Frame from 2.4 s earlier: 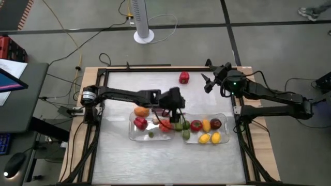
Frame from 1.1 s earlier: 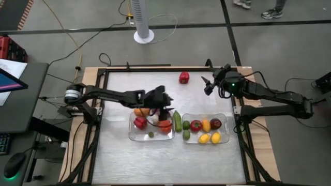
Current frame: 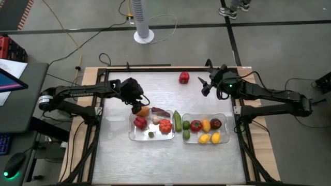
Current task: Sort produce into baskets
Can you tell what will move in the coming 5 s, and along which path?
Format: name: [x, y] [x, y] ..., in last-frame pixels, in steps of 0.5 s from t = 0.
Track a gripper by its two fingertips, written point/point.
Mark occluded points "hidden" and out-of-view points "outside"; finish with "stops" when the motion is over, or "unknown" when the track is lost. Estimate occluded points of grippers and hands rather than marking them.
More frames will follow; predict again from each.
orange-brown potato: [142, 112] [142, 112] [143, 112] [145, 103] [144, 99] [144, 99] [148, 98] [152, 98] [152, 108] [152, 119] [153, 130]
small green sprout: [151, 134] [151, 134] [151, 135] [153, 136] [153, 136] [153, 136] [153, 136] [153, 136] [154, 137] [155, 139] [157, 141]
robot's left gripper: [143, 99]/[144, 105] [140, 104]/[142, 109] [140, 107]/[141, 111] [140, 96]/[143, 102] [141, 94]/[143, 100] [142, 91]/[146, 100] [142, 95]/[145, 102] [154, 95]/[154, 103] [156, 114]/[156, 125] [152, 96]/[156, 106] [155, 96]/[157, 106]

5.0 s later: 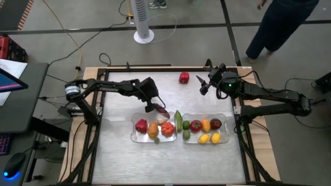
purple eggplant: [161, 111] [161, 111] [162, 111] [162, 111] [159, 111] [156, 111] [156, 111] [156, 109] [158, 101] [157, 107] [155, 116]
robot's left gripper: [155, 96]/[157, 106] [160, 102]/[159, 112] [160, 106]/[160, 112] [160, 107]/[159, 109] [156, 104]/[155, 106] [153, 101]/[153, 104] [151, 105]/[151, 113] [149, 107]/[149, 111] [150, 99]/[150, 103] [150, 110]/[149, 115] [151, 106]/[151, 115]

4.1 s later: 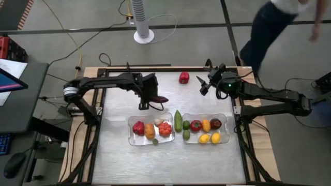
purple eggplant: [158, 99] [156, 109] [155, 118] [153, 126] stops
red bell pepper: [184, 78] [184, 78] [184, 78] [184, 78] [185, 78] [187, 79] [189, 82] [186, 89] [173, 92] [167, 92] [165, 92]
robot's left gripper: [150, 97]/[150, 101] [149, 112]/[149, 118] [155, 106]/[154, 115] [151, 94]/[151, 102] [140, 93]/[140, 102] [139, 95]/[140, 103] [139, 93]/[140, 101] [139, 94]/[139, 102] stops
robot's right gripper: [196, 76]/[203, 68] [196, 76]/[203, 68] [195, 79]/[202, 70] [182, 76]/[188, 69] [176, 76]/[184, 68] [181, 80]/[187, 74] [182, 81]/[186, 77] [179, 85]/[182, 81] [176, 89]/[181, 81] [164, 91]/[170, 82] [165, 94]/[170, 85]

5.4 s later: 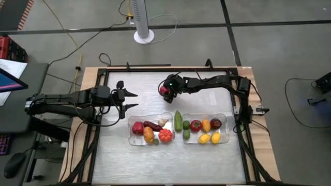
red bell pepper: [164, 91] [165, 104] [159, 131] [156, 134] stops
robot's right gripper: [166, 95]/[169, 88] [165, 105]/[167, 97] [163, 131]/[162, 122] [170, 115]/[172, 105] [179, 107]/[183, 100] [176, 113]/[180, 107] [176, 115]/[179, 110] [178, 114]/[179, 114] [178, 112]/[178, 111] [178, 120]/[178, 117] [179, 128]/[176, 119]

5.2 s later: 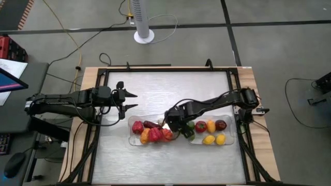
orange-brown potato: [145, 136] [143, 137] [140, 137] [138, 138] [138, 138] [138, 138] [138, 138] [138, 138] stops
purple eggplant: [153, 126] [150, 126] [147, 127] [145, 127] stops
red bell pepper: [155, 135] [152, 135] [150, 136] [147, 136] stops
clear plastic basket: [152, 129] [149, 130] [146, 131] [144, 131] [144, 131] [144, 131] [144, 131] [144, 131] stops
clear plastic basket: [210, 130] [211, 132] [212, 134] [213, 135] [213, 135] [213, 135] [213, 135] [213, 135] [215, 136] [217, 136] [218, 136]
red bell pepper: [138, 128] [135, 128] [132, 129] [130, 130] stops
white garlic bulb: [162, 122] [159, 122] [157, 123] [155, 123] [155, 123] [155, 123] [155, 123] [154, 124] stops
small orange pumpkin: [165, 135] [163, 136] [161, 136] [159, 137] [159, 137] [159, 137] [159, 137] [159, 137] stops
small green sprout: [156, 142] [153, 142] [150, 143] [148, 143] stops
green lime: [191, 125] [192, 126] [193, 127] [194, 128] [194, 128] [194, 128] [194, 128] [195, 128] [197, 128] stops
green lime: [191, 135] [192, 136] [192, 137] [193, 137] [193, 137] [193, 137] [193, 137] [193, 138] [196, 138] [198, 138] [199, 138]
red tomato: [201, 127] [202, 128] [203, 130] [204, 131] [204, 131] [204, 131] [204, 131] [204, 131] [206, 131] [208, 132] [209, 132]
yellow-orange mango: [211, 126] [212, 128] [213, 131] [214, 133] [214, 133] [214, 133] [214, 133] [215, 133] [217, 133] [218, 133] [219, 133]
dark red apple: [221, 125] [222, 128] [223, 131] [224, 134] [224, 134] [224, 134] [224, 134] [225, 134] [227, 134] [229, 133] [230, 133]
yellow lemon: [209, 139] [209, 142] [209, 144] [209, 145] [209, 145] [209, 145] [209, 145] [210, 145] [212, 145] [214, 146] [215, 146]
yellow lemon: [220, 139] [221, 142] [221, 145] [222, 147] [222, 147] [222, 147] [222, 147] [222, 147] [224, 146] [226, 146] [227, 146]
robot's right gripper: [180, 130]/[175, 122] [177, 131]/[170, 124] [177, 133]/[169, 128] [177, 130]/[170, 124] [180, 130]/[173, 123] [175, 126]/[168, 119] [177, 125]/[172, 120] [182, 128]/[176, 123] [182, 126]/[176, 122] [180, 125]/[176, 123] [179, 114]/[176, 111]

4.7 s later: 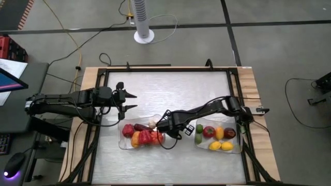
robot's left gripper: [136, 97]/[137, 105] [134, 94]/[135, 102] [131, 95]/[131, 102] [131, 95]/[131, 102] [134, 93]/[134, 101] [130, 87]/[131, 94] [134, 97]/[136, 104] [132, 100]/[133, 106] [131, 99]/[132, 105] [131, 101]/[133, 108] [132, 103]/[133, 109]
robot's right gripper: [180, 123]/[177, 121] [172, 114]/[168, 110] [155, 135]/[152, 130] [159, 131]/[154, 123] [175, 114]/[175, 106] [187, 113]/[187, 108] [197, 110]/[197, 106] [203, 108]/[204, 104] [205, 102]/[206, 99] [204, 104]/[205, 101] [204, 106]/[205, 103]

